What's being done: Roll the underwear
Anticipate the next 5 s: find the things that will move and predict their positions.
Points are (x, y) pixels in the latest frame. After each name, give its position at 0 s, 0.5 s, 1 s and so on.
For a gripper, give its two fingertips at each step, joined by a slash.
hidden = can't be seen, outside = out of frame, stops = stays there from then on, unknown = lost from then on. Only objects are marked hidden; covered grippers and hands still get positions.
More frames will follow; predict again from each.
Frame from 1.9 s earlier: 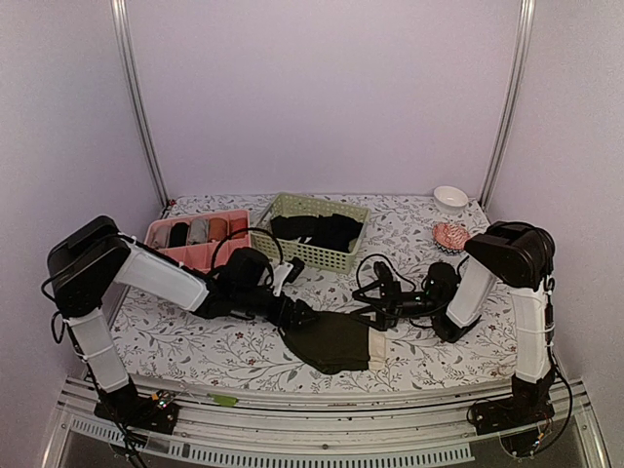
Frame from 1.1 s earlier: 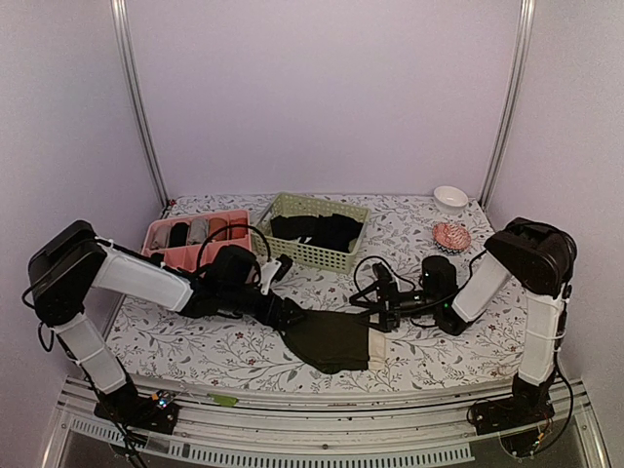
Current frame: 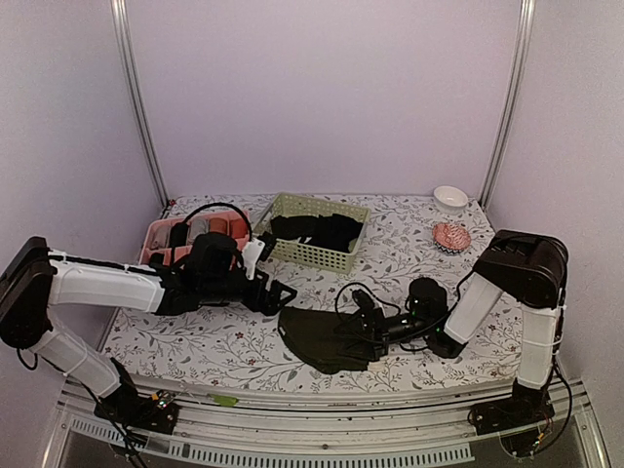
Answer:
dark olive underwear with cream waistband: (336, 340) (335, 341) (335, 341) (333, 341) (332, 341) (332, 341) (332, 341) (332, 341) (314, 342) (305, 342) (304, 342)
robot's left gripper: (269, 279)/(295, 294) (271, 298)/(297, 315) (296, 312)/(311, 326) (293, 325)/(304, 334) (301, 309)/(312, 337) (299, 283)/(316, 322) (309, 287)/(319, 327) (307, 316)/(311, 339) (282, 322)/(284, 338) (276, 306)/(278, 331) (281, 333)/(281, 355)
robot's right gripper: (334, 334)/(339, 353) (329, 311)/(331, 327) (340, 319)/(353, 328) (339, 326)/(352, 330) (362, 315)/(369, 303) (373, 264)/(394, 250) (355, 308)/(373, 274) (353, 329)/(370, 297) (352, 333)/(367, 298) (351, 346)/(355, 325) (343, 374)/(344, 356)

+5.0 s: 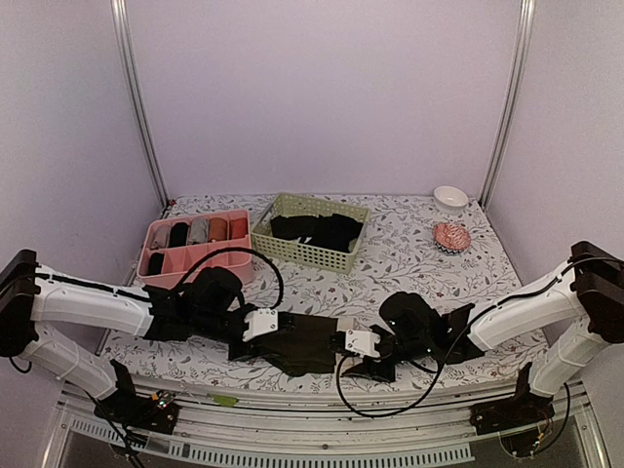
dark olive underwear with cream waistband: (304, 342) (303, 342) (300, 340) (300, 340) (300, 340) (300, 341) (301, 342) (301, 343) (301, 340) (298, 334) (296, 330)
robot's left gripper: (281, 333)/(281, 355) (282, 340)/(281, 362) (280, 356)/(278, 374) (282, 362)/(278, 382) (285, 374)/(285, 375) (287, 369)/(287, 369) (295, 369)/(292, 381) (296, 375)/(296, 375) (290, 357)/(290, 357) (293, 337)/(293, 337) (291, 324)/(291, 324)
robot's right gripper: (343, 374)/(344, 356) (342, 380)/(342, 365) (338, 367)/(338, 367) (339, 366)/(339, 366) (340, 366)/(340, 366) (343, 364)/(343, 364) (345, 365)/(345, 365) (345, 366)/(345, 365) (344, 357)/(344, 357) (339, 331)/(339, 331) (340, 317)/(340, 317)

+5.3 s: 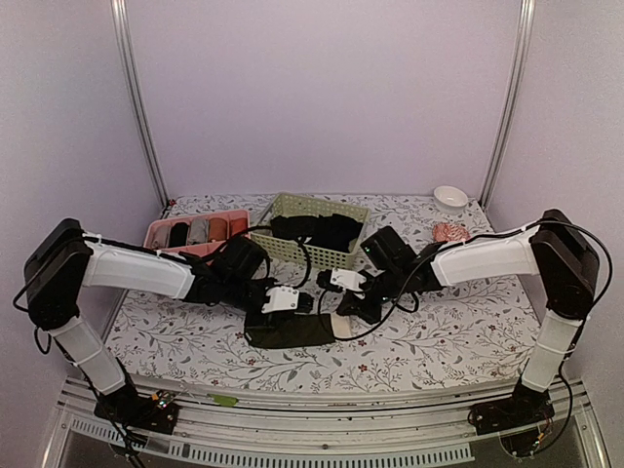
dark olive underwear with cream waistband: (294, 329) (294, 329) (294, 329) (294, 329) (294, 329) (294, 332) (300, 337) (309, 336) stops
robot's left gripper: (292, 316)/(292, 317) (293, 316)/(293, 320) (280, 261)/(291, 297) (247, 275)/(274, 299) (229, 310)/(260, 327) (219, 335)/(252, 350) (239, 322)/(270, 336) (256, 292)/(286, 308) (246, 265)/(278, 278) (244, 269)/(276, 283) (244, 269)/(276, 283)
robot's right gripper: (340, 312)/(340, 312) (340, 316)/(340, 316) (344, 296)/(350, 284) (335, 275)/(339, 269) (339, 300)/(340, 299) (346, 326)/(346, 326) (338, 360)/(338, 359) (343, 342)/(347, 340) (320, 315)/(326, 314) (309, 315)/(316, 314) (311, 322)/(317, 321)

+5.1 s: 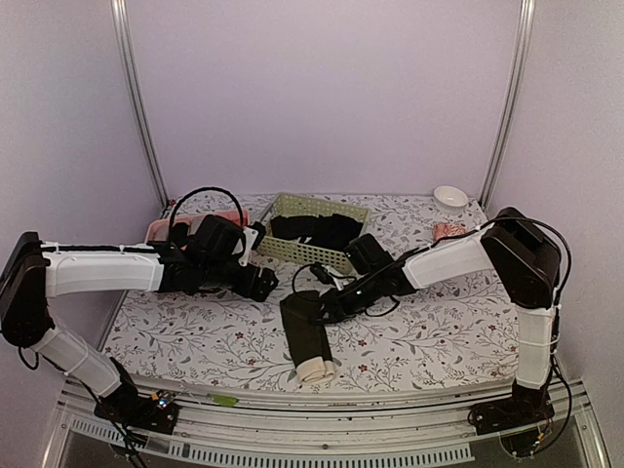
robot's left gripper: (244, 269)/(276, 283) (244, 269)/(276, 282) (244, 269)/(276, 283) (244, 270)/(276, 283) (245, 273)/(277, 286) (272, 284)/(288, 293) (301, 305)/(306, 307) (289, 294)/(304, 299) (293, 317)/(308, 327) (328, 335)/(345, 345) (328, 350)/(344, 357)
robot's right gripper: (309, 322)/(318, 321) (309, 321)/(316, 319) (311, 324)/(319, 322) (316, 320)/(316, 319) (329, 325)/(329, 325) stops

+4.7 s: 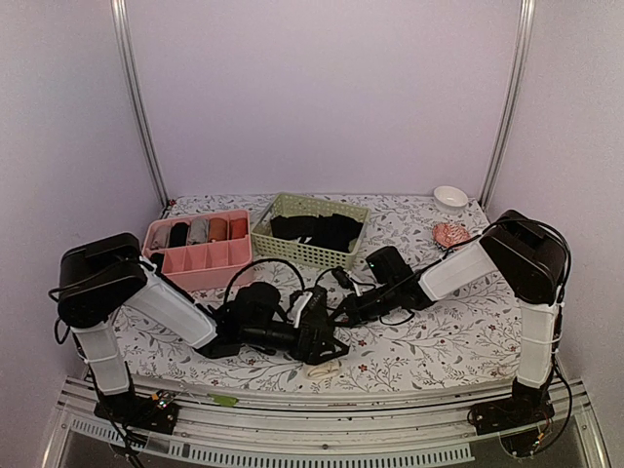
robot's left gripper: (331, 343)/(348, 351) (325, 347)/(342, 356) (318, 332)/(336, 342) (317, 326)/(334, 341) (297, 321)/(316, 348) (308, 354)/(315, 391) (319, 361)/(322, 391) (325, 364)/(326, 374) (318, 372)/(318, 374) (321, 367)/(321, 369) (325, 368)/(325, 369)
robot's right gripper: (331, 322)/(331, 322) (331, 322)/(331, 322) (331, 322)/(331, 322) (331, 319)/(337, 319) (327, 307)/(333, 307) (326, 349)/(326, 349) (327, 347)/(327, 347) (327, 345)/(327, 345) (324, 356)/(324, 356) (341, 340)/(347, 335) (347, 365)/(352, 334)

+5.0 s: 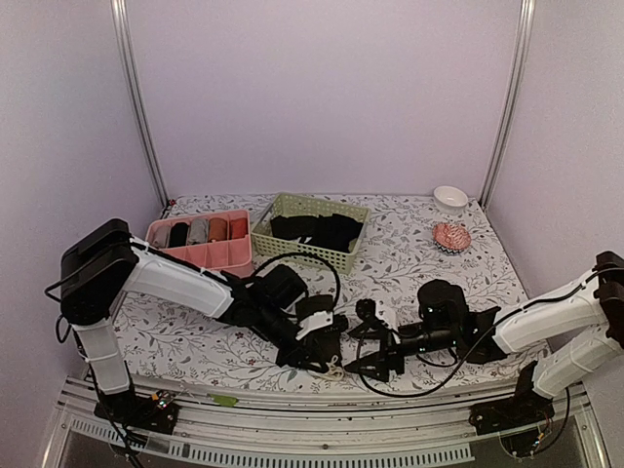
robot's left gripper: (326, 368)/(325, 369) (325, 368)/(324, 369) (324, 367)/(324, 369) (304, 334)/(307, 358) (292, 333)/(298, 370) (307, 355)/(307, 390) (313, 359)/(312, 386) (314, 368)/(314, 374) (315, 367)/(315, 370) stops
robot's right gripper: (345, 367)/(350, 335) (326, 377)/(329, 343) (328, 375)/(328, 365) (328, 375)/(328, 372) (325, 368)/(326, 367) (320, 368)/(321, 368) (321, 365)/(322, 366) (326, 361)/(329, 362) (359, 342)/(363, 335) (328, 372)/(330, 349) (318, 382)/(318, 358)

